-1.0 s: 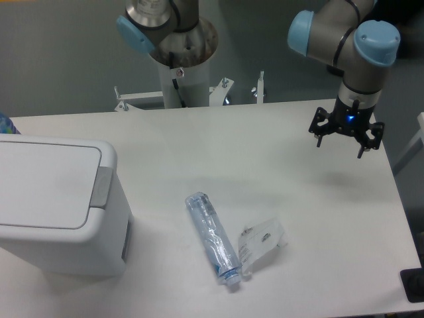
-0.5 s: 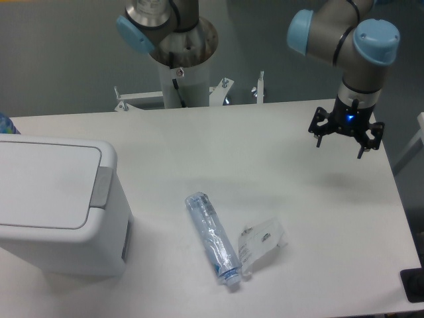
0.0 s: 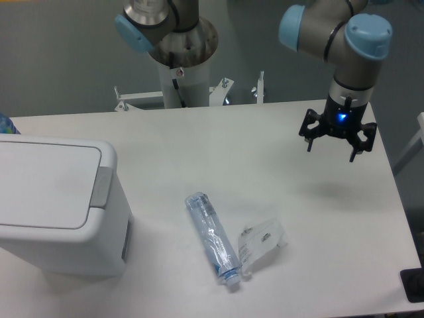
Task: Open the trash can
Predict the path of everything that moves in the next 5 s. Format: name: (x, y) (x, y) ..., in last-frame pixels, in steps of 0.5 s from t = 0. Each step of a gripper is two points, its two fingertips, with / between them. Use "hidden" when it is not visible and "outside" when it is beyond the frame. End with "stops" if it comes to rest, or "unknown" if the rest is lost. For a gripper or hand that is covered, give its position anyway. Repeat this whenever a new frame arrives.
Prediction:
gripper: (351, 158)/(312, 148) (335, 169)/(293, 165) (289, 180)/(244, 175) (233, 192)/(184, 187) (183, 187)/(132, 177) (164, 200)/(113, 187) (161, 205)/(111, 192) (162, 206)/(112, 193) (154, 205)/(104, 192) (155, 207)/(105, 194) (156, 209)/(106, 196)

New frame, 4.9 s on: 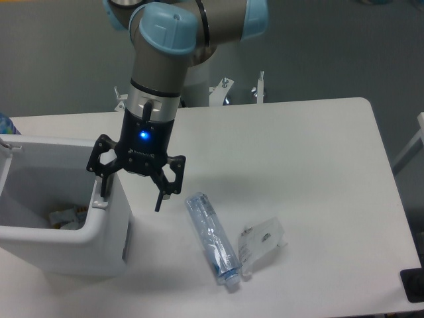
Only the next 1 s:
gripper: (156, 209)/(106, 196) (169, 205)/(116, 194) (298, 198)/(249, 196)

